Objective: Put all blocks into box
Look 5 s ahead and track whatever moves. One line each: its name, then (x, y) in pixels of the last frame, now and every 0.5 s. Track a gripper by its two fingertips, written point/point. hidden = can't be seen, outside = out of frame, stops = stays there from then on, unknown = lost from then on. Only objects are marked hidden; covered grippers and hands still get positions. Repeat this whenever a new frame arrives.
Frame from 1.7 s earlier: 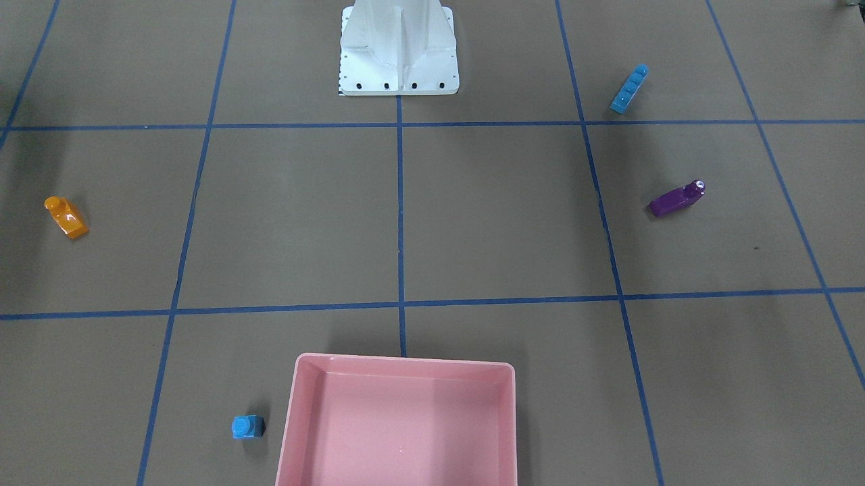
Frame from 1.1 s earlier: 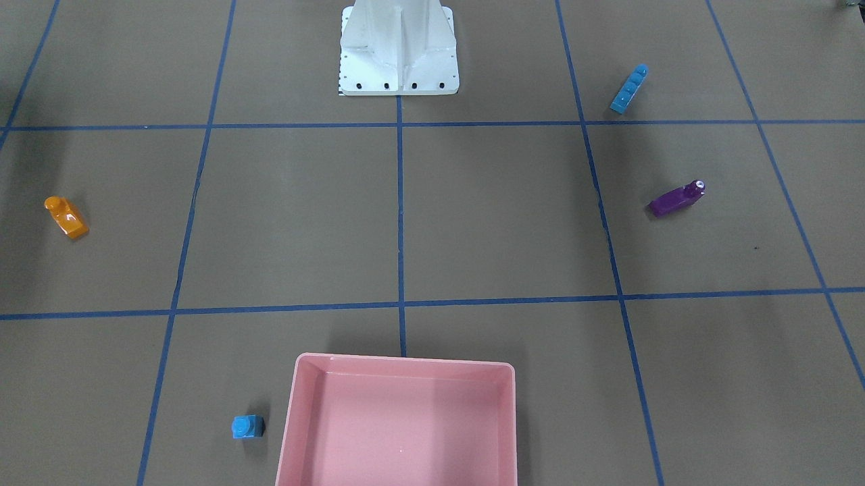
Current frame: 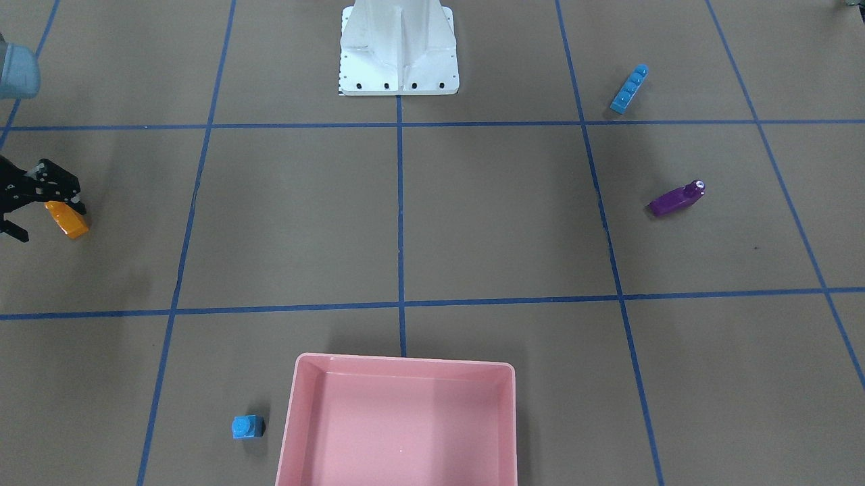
orange block: (66, 217) (66, 217) (66, 217) (66, 217) (41, 219) (16, 222) (16, 236) (70, 250) (123, 264) (191, 295) (260, 345)
robot's left gripper: outside outside outside outside outside/(858, 170) (852, 190)/(800, 169) (802, 191)/(755, 161) (739, 185)/(703, 152) (710, 187)/(679, 153) (706, 200)/(676, 166) (706, 202)/(676, 168)
robot's right gripper: (82, 213)/(30, 238) (88, 202)/(38, 227) (87, 202)/(39, 225) (90, 207)/(49, 226) (72, 214)/(54, 222) (33, 218)/(13, 226) (42, 233)/(20, 241) (80, 250)/(59, 257) (130, 253)/(109, 259) (233, 289)/(210, 295) (290, 345)/(265, 350)

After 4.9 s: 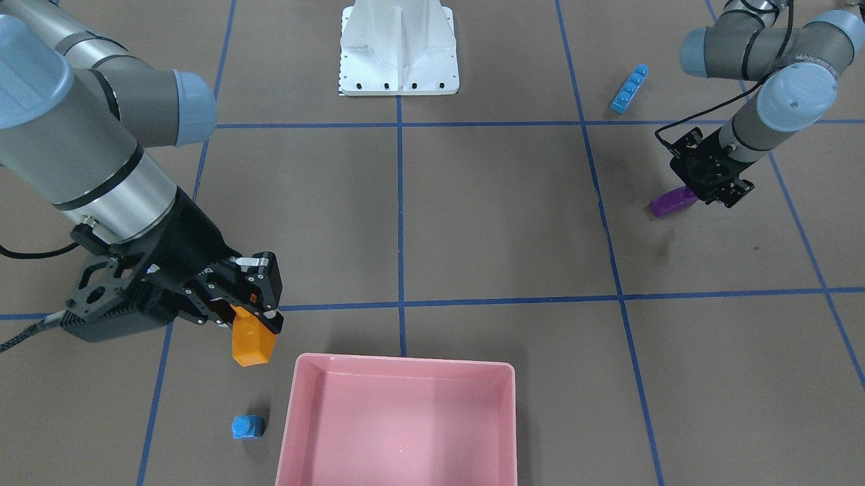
orange block: (251, 333) (281, 375) (311, 416) (331, 422) (341, 424) (344, 422) stops
purple block: (676, 198) (676, 198) (676, 198) (672, 198) (666, 194) (659, 190) (652, 185) (626, 205) (584, 255) (525, 352) (471, 414)
robot's left gripper: (707, 201)/(677, 168) (701, 202)/(672, 169) (698, 205)/(669, 172) (691, 204)/(670, 180) (683, 197)/(672, 185) (680, 190)/(669, 177) (666, 182)/(652, 170) (638, 193)/(620, 182) (598, 240)/(577, 232) (534, 335)/(509, 331) (480, 394)/(453, 393)
robot's right gripper: (281, 329)/(256, 335) (312, 377)/(286, 380) (335, 407)/(310, 410) (354, 417)/(329, 421) (365, 421)/(339, 425) (383, 415)/(319, 425) (376, 395)/(307, 408) (292, 348)/(219, 366) (218, 349)/(142, 378) (195, 366)/(124, 401) (214, 394)/(151, 432)

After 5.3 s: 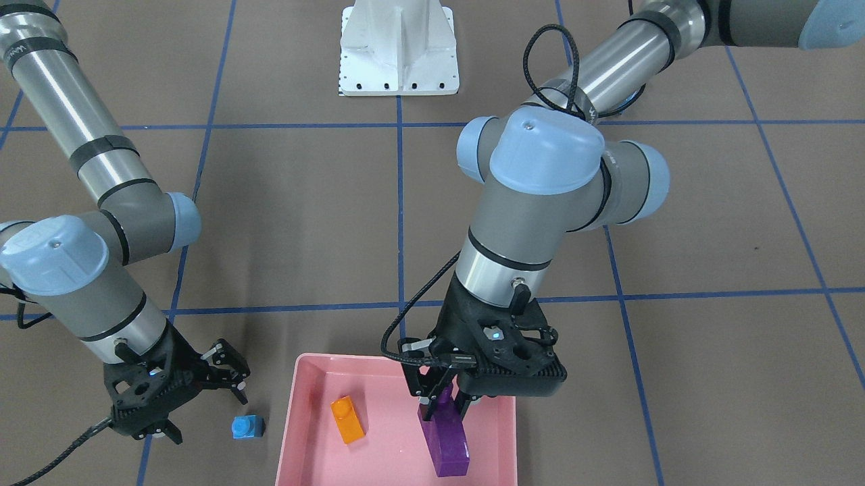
purple block: (443, 435) (435, 442) (427, 450) (420, 456) stops
small blue block: (247, 427) (247, 427) (247, 427) (247, 427) (247, 427) (242, 429) (231, 435) (241, 434) (279, 423) (316, 423) (349, 436)
robot's left gripper: (456, 414)/(428, 413) (444, 442)/(417, 442) (444, 450)/(419, 450) (450, 442)/(400, 443) (442, 438)/(371, 434) (464, 391)/(390, 383) (509, 306)/(432, 297) (605, 222)/(537, 213) (684, 189)/(625, 179) (726, 157)/(673, 142) (721, 136)/(675, 119)
robot's right gripper: (243, 402)/(183, 438) (264, 409)/(207, 444) (261, 412)/(204, 445) (270, 421)/(214, 454) (270, 421)/(215, 453) (265, 427)/(226, 448) (253, 438)/(231, 449) (232, 442)/(208, 455) (257, 426)/(232, 438) (355, 424)/(330, 434) (385, 428)/(355, 440)

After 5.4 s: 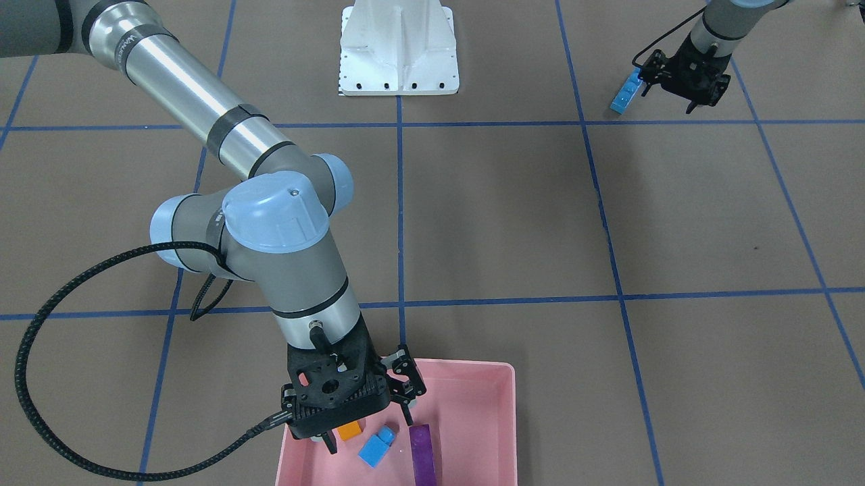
long blue four-stud block: (629, 89) (629, 89) (629, 89) (627, 89) (624, 90) (619, 84) (615, 80) (612, 88) (595, 100) (581, 116) (567, 131)
robot's left gripper: (686, 112)/(645, 96) (673, 94)/(635, 78) (656, 89)/(620, 73) (645, 95)/(612, 80) (635, 97)/(611, 86) (625, 86)/(612, 80) (620, 81)/(606, 76) (615, 90)/(600, 83) (597, 103)/(583, 95) (580, 118)/(564, 110) (562, 136)/(546, 128)
robot's right gripper: (408, 421)/(340, 447) (393, 387)/(321, 413) (268, 340)/(194, 365) (100, 307)/(24, 336) (17, 294)/outside outside outside outside outside outside outside

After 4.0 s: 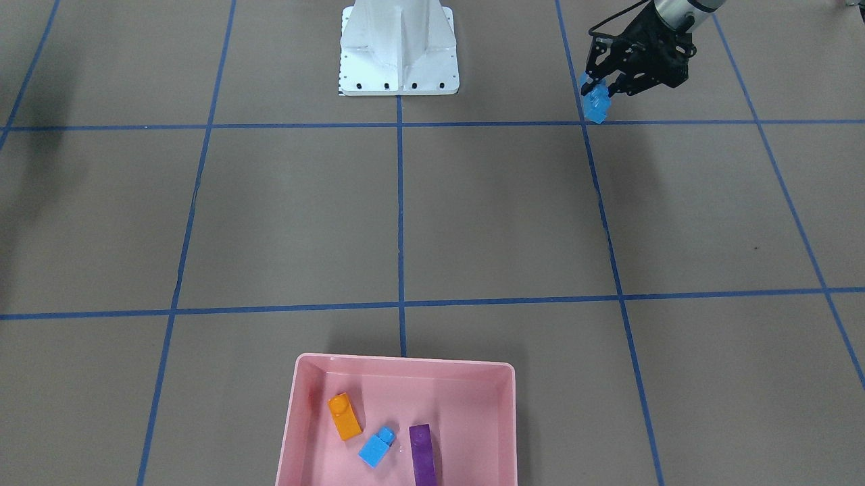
long blue four-stud block: (595, 100) (581, 116) (567, 131) (553, 146) (539, 158) (489, 225) (438, 292) (398, 353) (421, 374) (442, 393) (448, 400)
robot's left gripper: (597, 103)/(583, 95) (580, 118)/(564, 110) (562, 136)/(546, 128) (558, 151)/(542, 143) (542, 165)/(524, 156) (494, 195)/(475, 186) (438, 249)/(417, 244) (400, 354)/(376, 353) (432, 418)/(409, 423) (457, 412)/(402, 426) (454, 389)/(393, 408)

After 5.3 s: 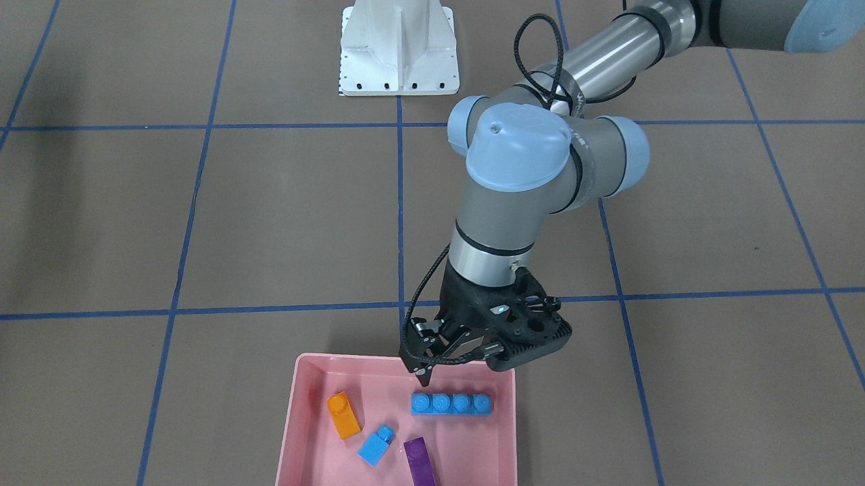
orange block: (345, 416) (345, 416) (345, 416) (345, 416) (345, 416) (345, 416) (341, 407) (336, 397) stops
green block: hidden hidden hidden (112, 375) (253, 421) (326, 433) (337, 445) (337, 457) stops
robot's left gripper: (485, 360)/(425, 381) (605, 331)/(548, 340) (674, 304)/(617, 307) (720, 292)/(661, 293) (733, 285)/(675, 286) (751, 277)/(693, 279) (801, 253)/(739, 250) outside/(806, 231) outside/(834, 221) outside/(846, 213) outside/(845, 203)
robot's right gripper: outside outside outside (143, 385)/(109, 393) (281, 424)/(252, 429) (350, 433)/(323, 438) (366, 431)/(297, 442) (272, 427)/(190, 441) (87, 376)/(6, 394) outside outside

